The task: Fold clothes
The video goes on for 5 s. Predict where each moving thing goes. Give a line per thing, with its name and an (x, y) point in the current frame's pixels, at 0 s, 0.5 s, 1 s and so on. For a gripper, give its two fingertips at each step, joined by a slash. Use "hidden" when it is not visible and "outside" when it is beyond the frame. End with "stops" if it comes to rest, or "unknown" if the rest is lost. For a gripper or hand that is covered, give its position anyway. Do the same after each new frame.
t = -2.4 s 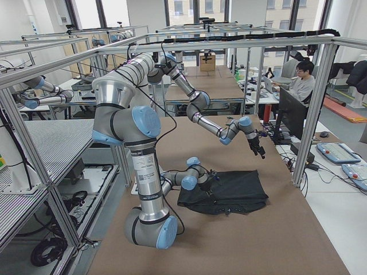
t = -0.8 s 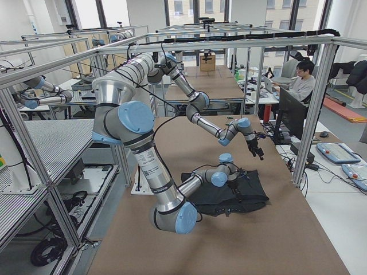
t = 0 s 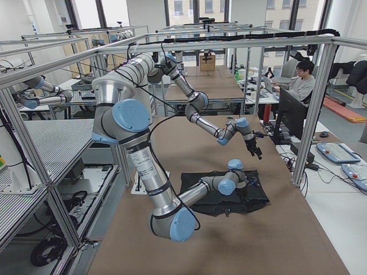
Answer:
left gripper: (245, 205)/(247, 204) (217, 203)/(221, 202) (191, 201)/(196, 201) (180, 206)/(186, 204) (180, 206)/(187, 205) (181, 206)/(188, 205) (183, 204)/(189, 203) (184, 204)/(190, 202) (183, 206)/(189, 205) (184, 203)/(188, 202) (186, 199)/(188, 198)

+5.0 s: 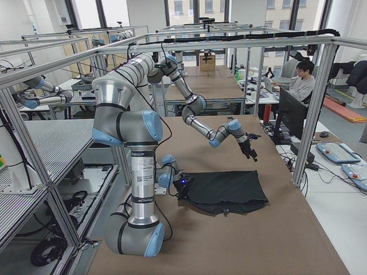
black T-shirt: (224, 191) (223, 191) (221, 191) (220, 191) (220, 191) (220, 191) (224, 190) (230, 189) (237, 190) (245, 194) (248, 195)
left gripper: (186, 199)/(188, 198) (184, 198)/(187, 197) (183, 197)/(185, 195) (181, 195)/(184, 194) (181, 195)/(183, 194) (181, 195)/(183, 194) (195, 191)/(198, 190) (214, 186)/(217, 185) (236, 189)/(239, 188) (260, 199)/(263, 197) (279, 217)/(284, 216)
right gripper: (249, 159)/(256, 162) (228, 163)/(234, 165) (207, 167)/(212, 167) (186, 171)/(189, 170) (182, 171)/(185, 170) (180, 170)/(182, 169) (197, 162)/(199, 162) (220, 155)/(222, 154) (238, 155)/(240, 154) (253, 161)/(255, 160) (254, 154)/(257, 153)

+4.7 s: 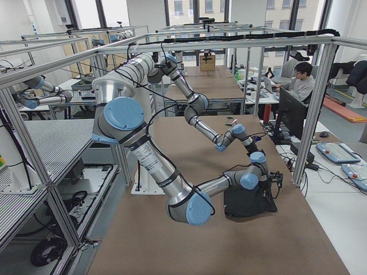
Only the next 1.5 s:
left gripper: (268, 202)/(271, 201) (284, 225)/(290, 224) (300, 249)/(309, 248) (315, 272)/(329, 272)
right gripper: (258, 163)/(260, 162) (253, 149)/(256, 149) (247, 135)/(251, 135) (242, 121)/(246, 122)

